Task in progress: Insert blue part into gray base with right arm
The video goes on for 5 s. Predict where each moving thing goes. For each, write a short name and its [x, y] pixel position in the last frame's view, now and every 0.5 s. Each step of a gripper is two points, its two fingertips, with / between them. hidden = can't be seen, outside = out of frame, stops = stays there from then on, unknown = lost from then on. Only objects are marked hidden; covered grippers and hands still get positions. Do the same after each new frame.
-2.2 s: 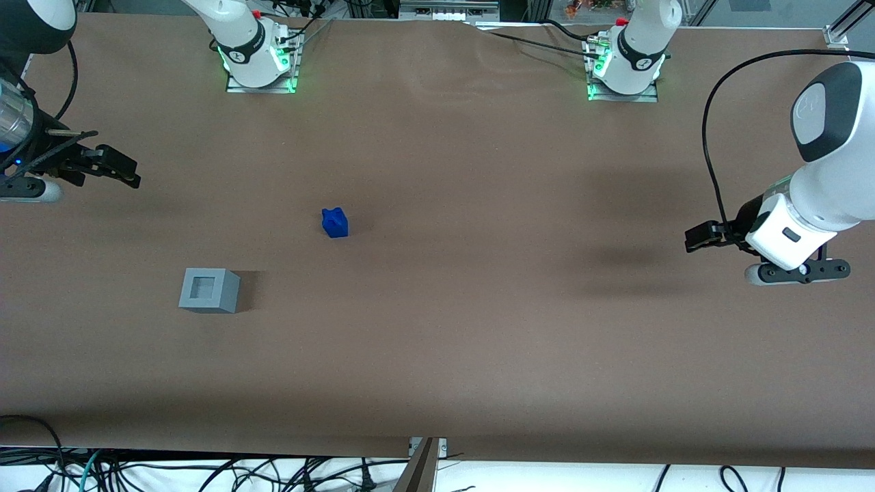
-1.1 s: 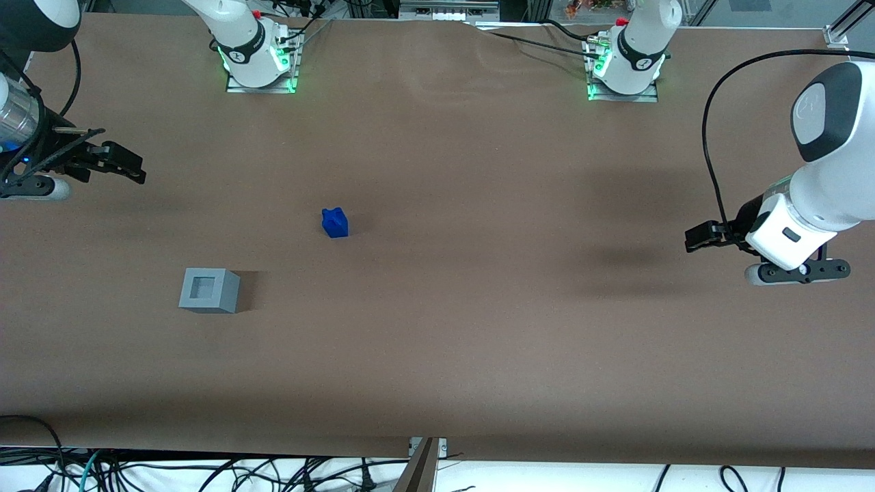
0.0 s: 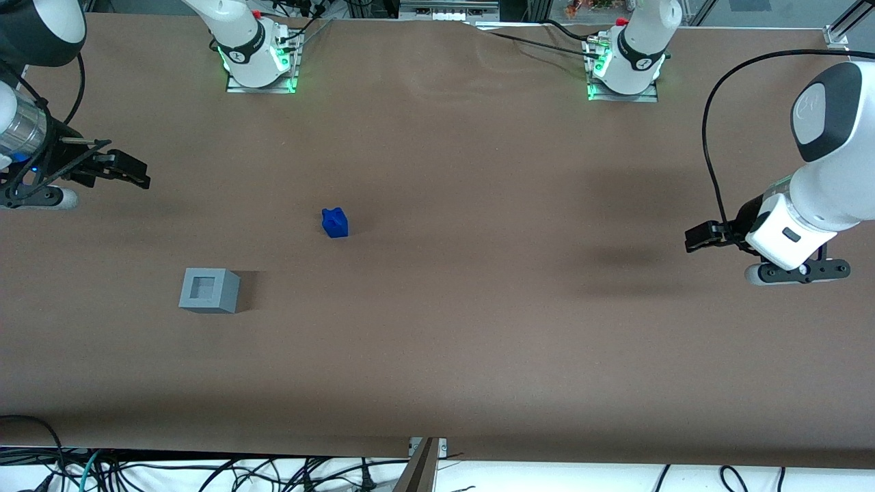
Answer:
blue part: [335, 223] [335, 223] [335, 223] [335, 223] [335, 223] [328, 225] [271, 243] [213, 261] [190, 282] [189, 288] [192, 280]
gripper: [96, 183]/[145, 184] [96, 183]/[146, 184] [138, 193]/[186, 191] [276, 225]/[320, 222] [310, 231]/[346, 227] [321, 220]/[353, 216] [323, 225]/[342, 222] [211, 249]/[234, 249] [170, 280]/[192, 280] [179, 283]/[200, 281] [180, 277]/[202, 274]

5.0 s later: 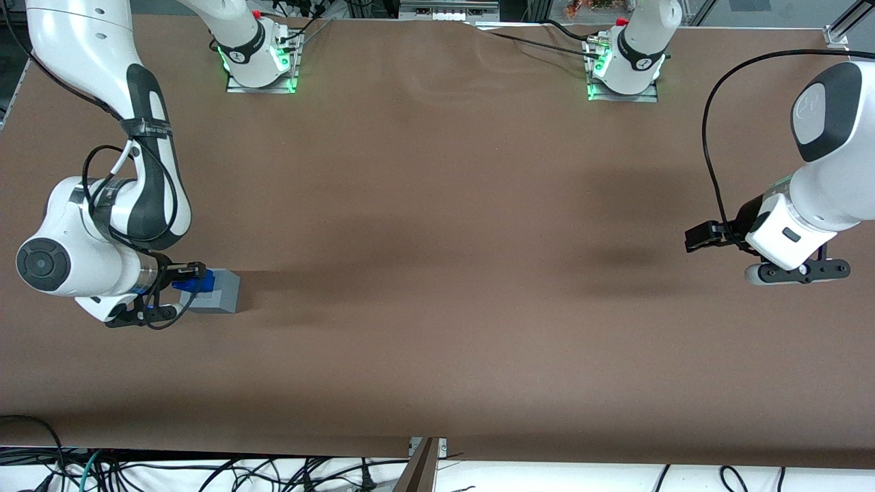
gripper: [180, 277]/[202, 274] [176, 278]/[197, 275] [176, 279]/[198, 277] [178, 282]/[200, 280] [180, 282]/[201, 280] [181, 282]/[202, 280] [183, 283]/[204, 282] [181, 283]/[205, 282] [169, 286]/[209, 283] [133, 260]/[178, 256] [91, 197]/[141, 195]

